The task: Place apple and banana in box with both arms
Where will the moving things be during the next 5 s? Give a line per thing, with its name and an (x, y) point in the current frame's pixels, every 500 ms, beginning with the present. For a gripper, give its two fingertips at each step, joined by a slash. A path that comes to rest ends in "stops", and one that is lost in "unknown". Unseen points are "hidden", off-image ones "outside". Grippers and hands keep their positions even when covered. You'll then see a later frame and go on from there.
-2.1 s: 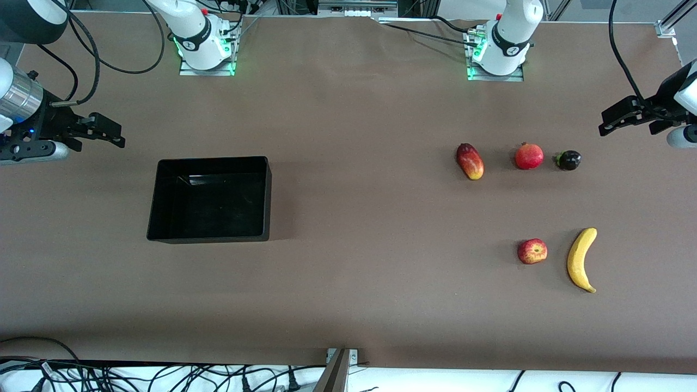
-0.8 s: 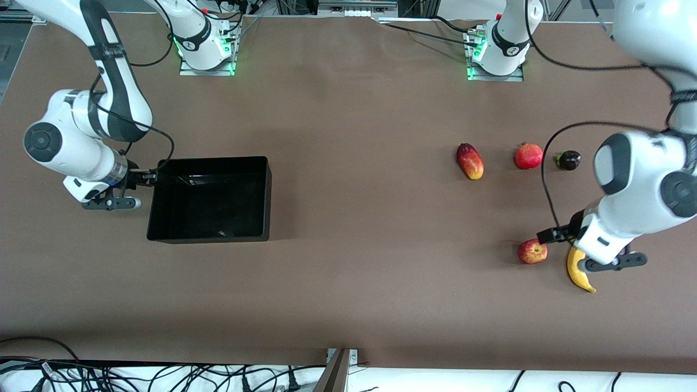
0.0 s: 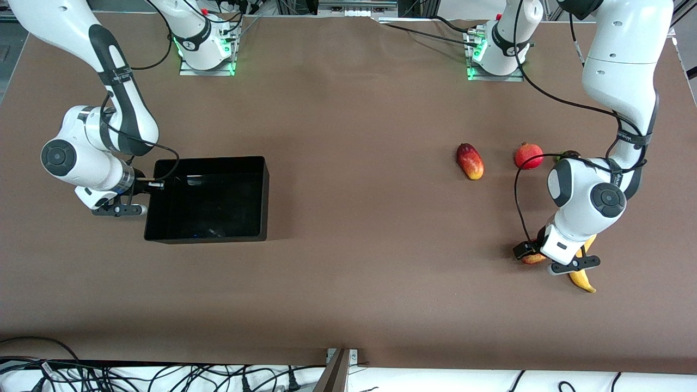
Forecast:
black box: (207, 199) (235, 200) (300, 199) (352, 197) (377, 197) stops
red-yellow apple: (533, 252) (530, 253) (517, 242) (480, 215) (446, 195) hidden hidden hidden (371, 179) hidden (371, 184)
robot's left gripper: (518, 258)/(546, 252) (520, 258)/(539, 254) (508, 251)/(527, 247) (468, 214)/(488, 207) (427, 192)/(447, 185) (385, 183)/(405, 179) (368, 182)/(387, 180) (358, 176)/(376, 174) (354, 175)/(375, 173) (385, 179)/(415, 173) (501, 197)/(536, 198)
robot's right gripper: (152, 191)/(162, 191) (164, 195)/(166, 195) (235, 194)/(237, 194) (302, 185)/(303, 185) (323, 182)/(325, 182) (320, 185)/(333, 185) (232, 198)/(266, 202) (139, 166)/(175, 170) (110, 140)/(148, 141) (106, 141)/(145, 141) (92, 138)/(132, 139)

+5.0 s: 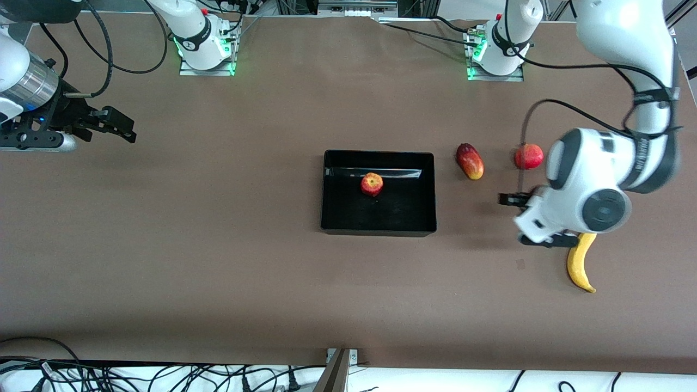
yellow banana: (580, 259) (580, 259) (580, 259) (584, 262) (565, 229) (487, 202) (425, 193) (406, 200) stops
robot's left gripper: (501, 197)/(536, 198) (557, 232)/(592, 238) (567, 243)/(600, 251) (569, 250)/(588, 255) (556, 226)/(568, 229) (466, 201)/(479, 202) (406, 190)/(417, 191) (390, 193)/(401, 195) (390, 195)/(402, 197) (408, 190)/(438, 188) (487, 179)/(525, 179)

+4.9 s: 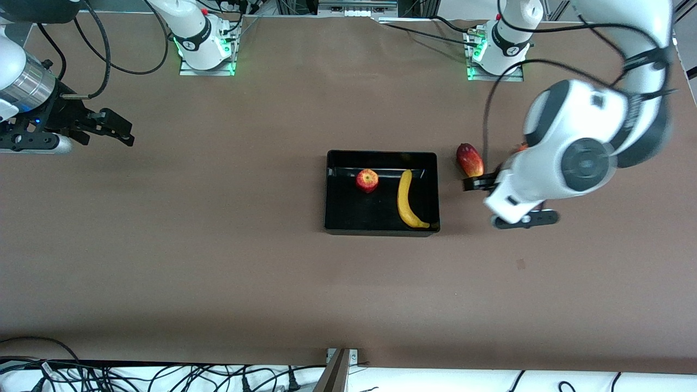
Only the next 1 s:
robot's left gripper: (471, 184)/(508, 181) (578, 163)/(619, 172) (610, 144)/(656, 153)

